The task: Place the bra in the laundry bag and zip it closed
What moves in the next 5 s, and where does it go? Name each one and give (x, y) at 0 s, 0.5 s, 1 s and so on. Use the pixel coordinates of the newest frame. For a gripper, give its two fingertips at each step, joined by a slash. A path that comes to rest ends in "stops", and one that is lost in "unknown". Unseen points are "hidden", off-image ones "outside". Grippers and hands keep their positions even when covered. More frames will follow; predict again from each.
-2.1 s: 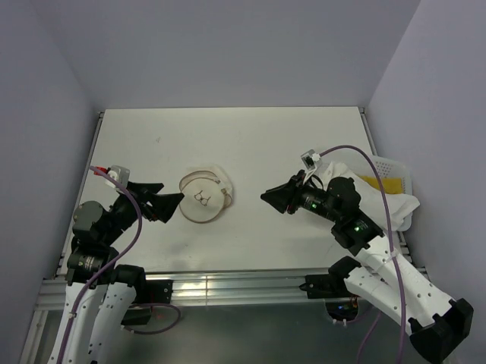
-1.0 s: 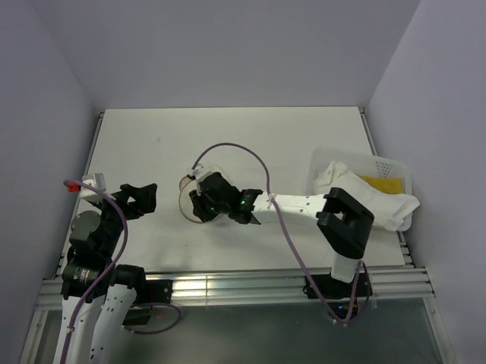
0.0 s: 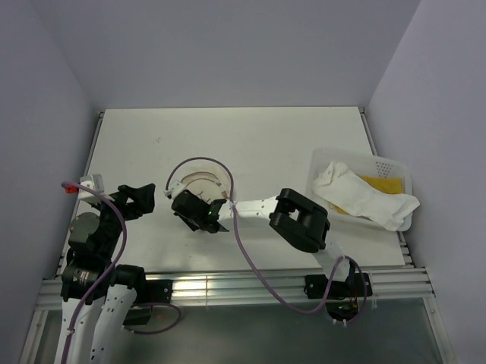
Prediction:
white mesh laundry bag: (204, 193) (208, 192) (203, 191) (208, 196) (209, 196) (208, 196) (203, 189) (194, 193) (201, 208) (209, 212) (209, 212)
robot's left gripper: (128, 189)/(152, 184) (139, 189)/(161, 186) (155, 206)/(172, 195) (171, 212)/(181, 202) (182, 208)/(186, 204) (186, 202)/(187, 202) (177, 172)/(177, 172) (167, 184)/(167, 184) (167, 203)/(167, 203) (168, 205)/(169, 204) (159, 194)/(175, 187)
robot's right gripper: (192, 219)/(192, 219) (193, 197)/(193, 197) (203, 178)/(203, 178) (210, 177)/(210, 177) (213, 176)/(213, 176) (214, 178)/(214, 178) (216, 168)/(216, 168) (216, 174)/(216, 174) (236, 173)/(236, 173) (263, 168)/(275, 170) (328, 170)/(340, 176)

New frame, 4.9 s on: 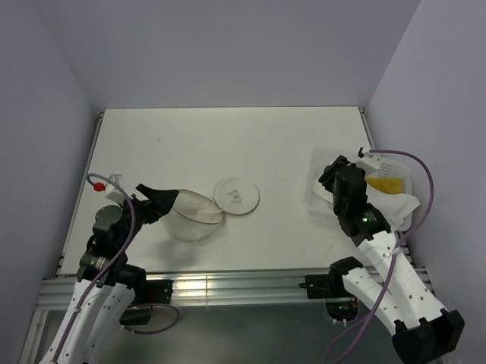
white bra: (364, 196) (364, 196) (364, 193) (359, 180) (328, 148) (284, 149) (279, 155) stops
robot's left gripper: (161, 199)/(176, 191) (162, 187)/(181, 193) (175, 195)/(193, 206) (174, 195)/(193, 206) (173, 195)/(192, 205) (174, 194)/(194, 201) (204, 181)/(223, 180) (251, 155)/(266, 152) (260, 154)/(274, 151) (265, 151)/(265, 151) (271, 131)/(271, 131)
robot's right gripper: (327, 168)/(338, 174) (340, 184)/(358, 197) (342, 183)/(349, 189) (356, 168)/(356, 168) (332, 126)/(332, 126) (276, 121)/(277, 122) (281, 136)/(285, 138) (295, 170)/(295, 170) (297, 174)/(297, 174) (295, 176)/(295, 176) (280, 175)/(286, 176)

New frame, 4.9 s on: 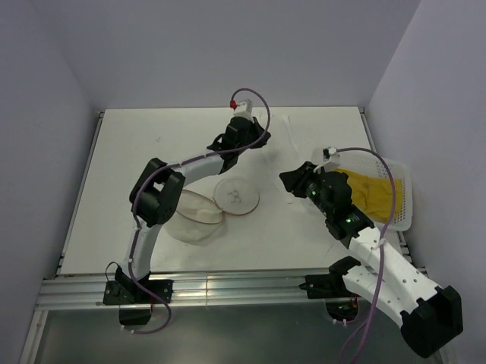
white bra: (278, 155) (278, 155) (278, 155) (278, 155) (270, 151) (262, 161) (251, 185) (239, 207) (231, 202) (237, 212) (235, 209)
robot's left gripper: (269, 135)/(269, 135) (260, 138)/(275, 136) (260, 147)/(274, 145) (268, 146)/(268, 146) (272, 129)/(272, 129) (278, 115)/(278, 115) (250, 147)/(250, 147) (239, 169)/(239, 169) (241, 174)/(241, 174) (239, 177)/(239, 177) (239, 180)/(239, 180)
robot's right gripper: (281, 174)/(287, 175) (284, 170)/(290, 172) (286, 170)/(291, 171) (286, 171)/(291, 172) (283, 172)/(290, 174) (288, 160)/(298, 160) (279, 188)/(290, 171) (262, 201)/(266, 173) (243, 216)/(246, 187) (249, 198)/(259, 169) (239, 211)/(244, 182)

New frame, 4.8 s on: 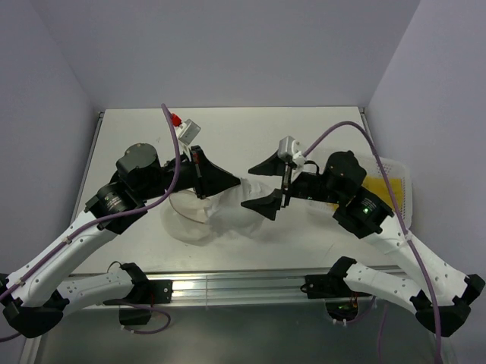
white mesh laundry bag: (209, 212) (209, 212) (209, 212) (209, 212) (209, 212) (209, 212) (212, 210) (214, 213) (216, 216) (223, 218) (225, 217)
white bra: (239, 209) (227, 211) (226, 206) (228, 198) (233, 186) (226, 186) (218, 191) (212, 202) (212, 203) (219, 213) (213, 216)
robot's left gripper: (239, 179)/(239, 179) (239, 181)/(239, 181) (239, 182)/(239, 182) (200, 166)/(217, 169) (168, 208)/(184, 203) (172, 207)/(179, 205) (187, 201)/(187, 201) (194, 206)/(194, 206) (189, 214)/(189, 214) (198, 205)/(198, 205) (207, 202)/(207, 202)
robot's right gripper: (241, 203)/(248, 172) (237, 211)/(241, 183) (234, 205)/(236, 193) (242, 195)/(243, 194) (245, 182)/(245, 182) (237, 181)/(237, 180) (223, 187)/(223, 186) (212, 196)/(213, 195) (217, 193)/(217, 193) (214, 209)/(215, 208) (210, 203)/(210, 203)

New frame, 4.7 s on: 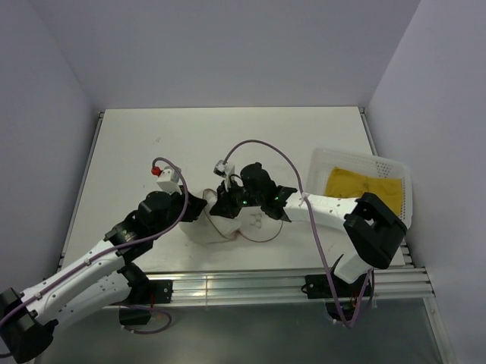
white mesh laundry bag: (228, 220) (222, 215) (215, 210) (216, 210) (216, 210) (216, 210) (219, 203) (221, 195) (195, 179) (179, 171) (191, 175)
white bra: (218, 219) (209, 213) (200, 207) (203, 210) (203, 210) (203, 211) (209, 206) (215, 201) (194, 188) (177, 181) (188, 184)
robot's left gripper: (205, 201)/(205, 201) (205, 211)/(205, 211) (204, 213)/(204, 213) (199, 207)/(199, 207) (197, 208)/(197, 208) (197, 208)/(197, 208) (197, 200)/(197, 200) (197, 194)/(197, 194) (176, 178)/(176, 178) (145, 193)/(151, 185) (148, 189)/(158, 180)
robot's right gripper: (210, 212)/(211, 212) (211, 198)/(211, 198) (203, 202)/(221, 201) (223, 196)/(237, 193) (268, 214)/(276, 213) (270, 215)/(270, 215) (269, 160)/(269, 160) (247, 158)/(247, 158) (213, 150)/(213, 150) (192, 145)/(192, 145) (213, 142)/(213, 142)

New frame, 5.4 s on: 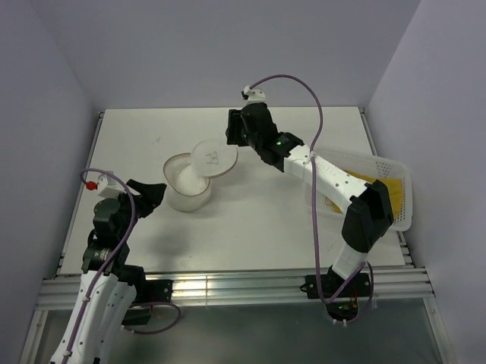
yellow bra: (365, 194) (365, 194) (365, 194) (359, 191) (348, 180) (258, 156) (265, 187) (266, 189) (269, 190) (270, 192) (262, 185)
robot's left gripper: (153, 193)/(164, 184) (162, 191)/(176, 191) (175, 205)/(189, 214) (181, 209)/(193, 220) (180, 208)/(192, 217) (178, 205)/(191, 211) (190, 202)/(202, 205) (236, 199)/(250, 200) (249, 192)/(262, 190) (259, 191)/(262, 191) (263, 184)/(263, 184)
robot's right gripper: (226, 133)/(241, 132) (310, 146)/(320, 149) (339, 177)/(355, 189) (341, 185)/(341, 186) (348, 145)/(348, 145) (291, 129)/(291, 129) (284, 190)/(300, 190) (295, 195)/(295, 195) (299, 195)/(299, 195) (297, 197)/(297, 197) (288, 195)/(302, 195)

